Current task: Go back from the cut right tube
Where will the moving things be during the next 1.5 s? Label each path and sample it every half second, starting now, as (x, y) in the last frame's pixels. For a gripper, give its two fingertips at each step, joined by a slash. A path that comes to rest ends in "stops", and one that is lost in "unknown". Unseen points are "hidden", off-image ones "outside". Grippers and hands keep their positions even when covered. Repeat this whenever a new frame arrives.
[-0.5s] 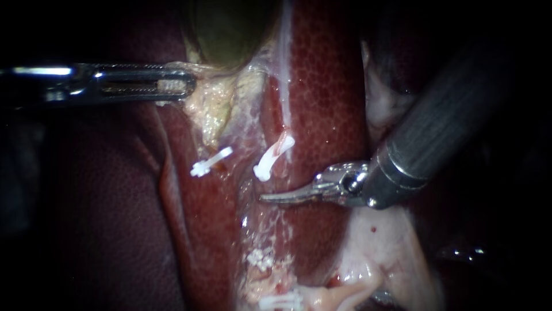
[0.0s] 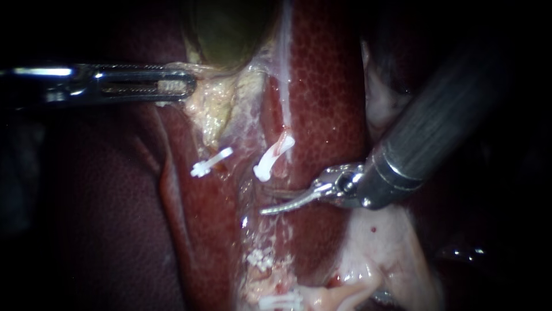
right gripper: (260, 190)/(260, 212) (268, 194)/(272, 221) (300, 183)/(310, 218) (329, 157)/(342, 199)

